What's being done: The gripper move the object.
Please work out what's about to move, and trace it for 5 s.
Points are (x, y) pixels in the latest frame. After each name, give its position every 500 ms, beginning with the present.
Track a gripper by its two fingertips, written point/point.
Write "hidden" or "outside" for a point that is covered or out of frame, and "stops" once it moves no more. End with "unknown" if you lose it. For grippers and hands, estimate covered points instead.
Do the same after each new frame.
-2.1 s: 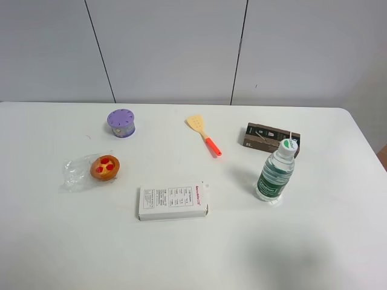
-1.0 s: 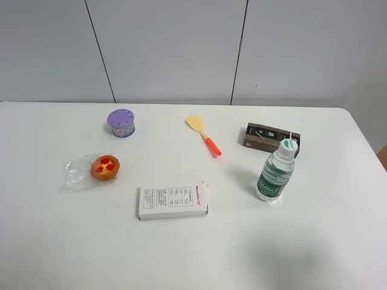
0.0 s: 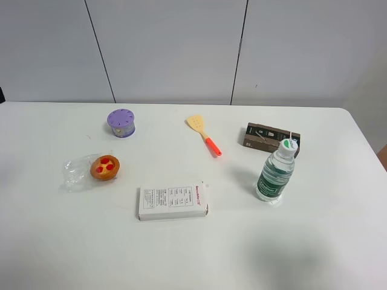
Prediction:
purple round container: (122, 123) (122, 123) (122, 123) (122, 123) (122, 123) (122, 123) (122, 123) (122, 123) (122, 123) (121, 123) (127, 113)
black robot gripper: (4, 101)/(2, 97) (58, 71)/(58, 63) (86, 87)/(89, 79) (115, 103)/(119, 94) (128, 114)/(133, 104) (132, 123)/(137, 112) (135, 128)/(139, 117) (135, 128)/(140, 118) (134, 129)/(139, 119) (132, 129)/(136, 119) (137, 120)/(141, 110)

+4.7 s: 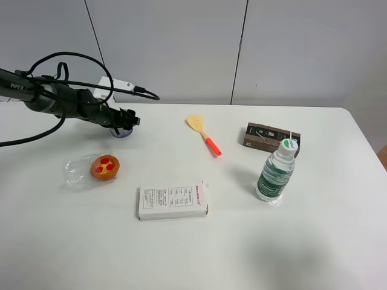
purple round container: (120, 123) (133, 106) (188, 120) (241, 136) (243, 178) (242, 190) (243, 195) (246, 197) (248, 201) (250, 204) (252, 207)
black robot gripper: (131, 128)/(134, 119) (143, 115)/(148, 105) (197, 142)/(206, 126) (249, 169)/(262, 149) (249, 218)/(261, 193) (249, 229)/(261, 204) (250, 231)/(261, 207) (257, 227)/(265, 206) (260, 222)/(266, 202) (263, 216)/(267, 198) (266, 212)/(269, 194)

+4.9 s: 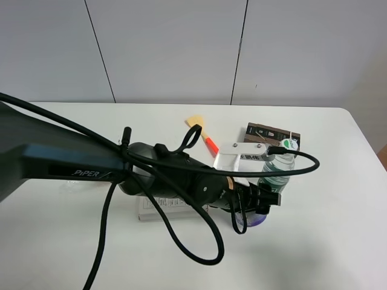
black robot gripper: (266, 212)/(268, 195) (268, 210)/(270, 192) (270, 208)/(272, 189) (277, 207)/(280, 187) (278, 217)/(287, 195) (179, 148)/(188, 130) (68, 68)/(77, 57) outside outside outside outside

